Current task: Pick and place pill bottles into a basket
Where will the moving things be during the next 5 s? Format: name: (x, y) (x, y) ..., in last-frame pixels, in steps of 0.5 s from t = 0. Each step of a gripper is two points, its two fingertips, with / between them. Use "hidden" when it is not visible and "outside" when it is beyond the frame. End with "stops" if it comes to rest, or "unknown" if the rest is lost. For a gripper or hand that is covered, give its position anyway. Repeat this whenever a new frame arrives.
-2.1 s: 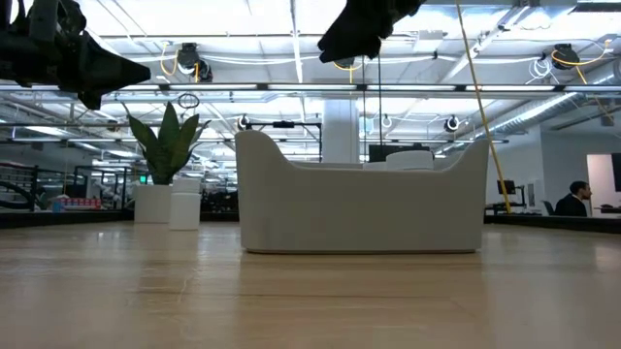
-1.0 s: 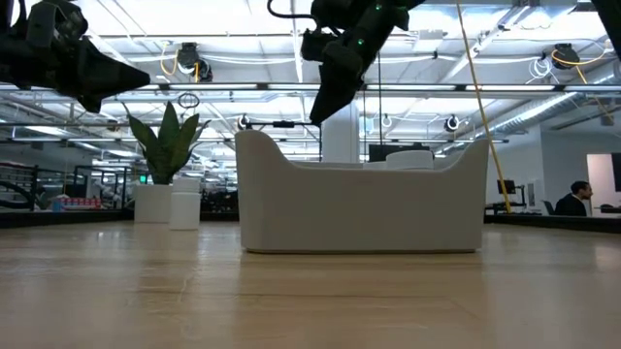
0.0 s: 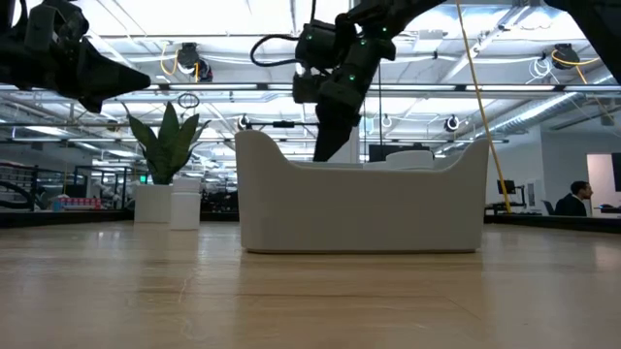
white pill bottle: hidden hidden hidden hidden hidden (290, 142) (295, 77) (308, 88) (317, 102) (327, 135) (330, 161)
robot's right gripper: (318, 166)/(319, 170) (316, 174)/(318, 178) (320, 196)/(322, 199) (313, 194)/(315, 197) (311, 194)/(313, 196) (294, 123)/(296, 128) (304, 61)/(303, 70) (315, 71)/(314, 83) (325, 82)/(323, 96) (330, 110)/(328, 125) (337, 140)/(334, 152)

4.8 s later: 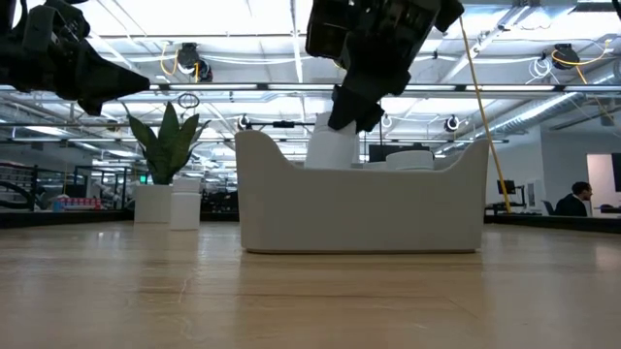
white pill bottle: (331, 155) (328, 170) (326, 184) (328, 190) (328, 193) (324, 191) (318, 189) (319, 198) (319, 205) stops
robot's left gripper: (151, 85)/(150, 83) (151, 84)/(150, 82) (151, 84)/(150, 82) (151, 84)/(150, 82) (151, 84)/(150, 82) (151, 84)/(150, 82) (151, 85)/(150, 83) (151, 85)/(150, 83) (151, 85)/(150, 83) (151, 76)/(151, 73) (183, 58)/(184, 57)
robot's right gripper: (334, 133)/(331, 147) (336, 143)/(333, 155) (333, 165)/(330, 174) (332, 166)/(328, 175) (335, 173)/(332, 180) (328, 169)/(325, 176) (323, 165)/(320, 174) (325, 162)/(321, 174) (311, 139)/(308, 153) outside/(293, 20) outside

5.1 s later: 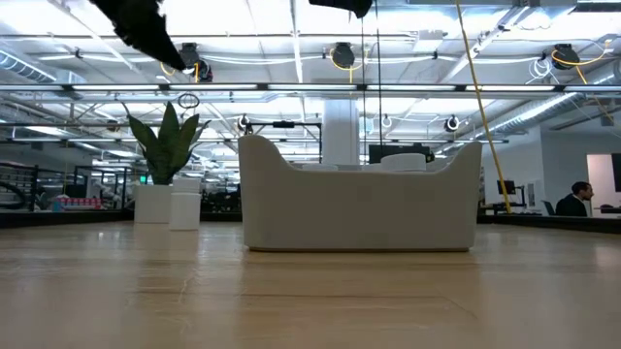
white pill bottle: (185, 205) (185, 205) (185, 205) (185, 205) (185, 205) (185, 205) (185, 205) (188, 205) (191, 205) (219, 166) (238, 103)
robot's left gripper: (185, 72)/(186, 71) (187, 100)/(189, 94) (176, 152)/(181, 145) (190, 165)/(194, 158) (189, 178)/(193, 172) (193, 182)/(196, 176) (194, 187)/(197, 182) (190, 202)/(191, 199) (196, 200)/(196, 199) (226, 165)/(227, 161) (250, 80)/(248, 67)
robot's right gripper: outside/(310, 2) outside outside outside outside outside outside outside outside outside/(336, 1) (346, 8)/(352, 12)

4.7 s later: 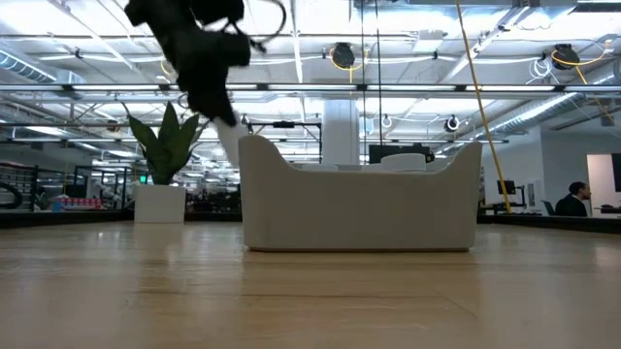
white plastic basket: (359, 199) (359, 199) (359, 199) (359, 199) (356, 199) (353, 199) (349, 199) (341, 199) (333, 199) (322, 199) (321, 199)
white pill bottle: (319, 205) (319, 205) (319, 205) (319, 205) (317, 205) (315, 205) (312, 205) (307, 205) (302, 205) (295, 205) (293, 205)
white pill bottle: (234, 140) (241, 79) (248, 63) (253, 101) (259, 110) (266, 112) (269, 118) (263, 143) (257, 169) (249, 200) (249, 201)
wide-capped white pill bottle: (403, 200) (403, 200) (403, 200) (403, 200) (400, 200) (396, 200) (392, 200) (385, 200) (379, 200) (370, 200) (364, 200)
robot's left gripper: (236, 131)/(237, 124) (248, 65)/(244, 49) (250, 59)/(243, 38) (263, 89)/(253, 73) (266, 103)/(253, 88) (274, 101)/(263, 84) (279, 116)/(267, 101) (263, 167)/(251, 156) (264, 171)/(253, 162) (260, 185)/(249, 180) (259, 187)/(247, 181)
robot's right gripper: outside/(343, 0) (347, 11)/(352, 15) stops

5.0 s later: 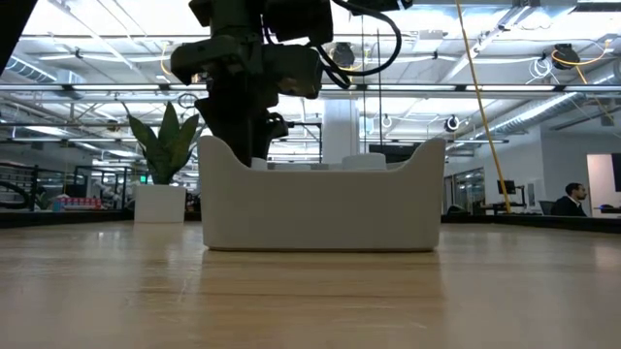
robot's left gripper: (259, 187)/(247, 181) (264, 190)/(239, 180) (268, 121)/(245, 97) (138, 69)/(107, 33) outside outside outside outside outside outside outside
robot's right gripper: (347, 11)/(353, 16) (347, 11)/(353, 16) (348, 12)/(353, 18) (348, 14)/(354, 19) (344, 5)/(351, 11) outside/(347, 5) outside/(345, 0) stops

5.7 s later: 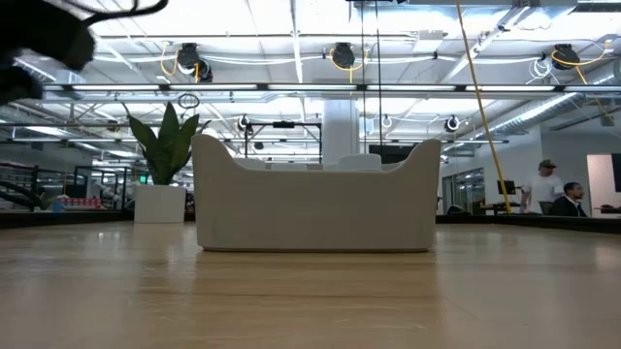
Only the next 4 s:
white pill bottle: hidden hidden hidden (244, 73) (257, 95) (268, 117) (272, 140) (277, 155) (276, 172)
robot's left gripper: outside (174, 79)/(164, 63) (227, 57)/(220, 36) (258, 70)/(249, 53) (261, 95)/(250, 77) (269, 106)/(258, 90) (270, 139)/(258, 126) (279, 140)/(267, 128) (285, 144)/(273, 131)

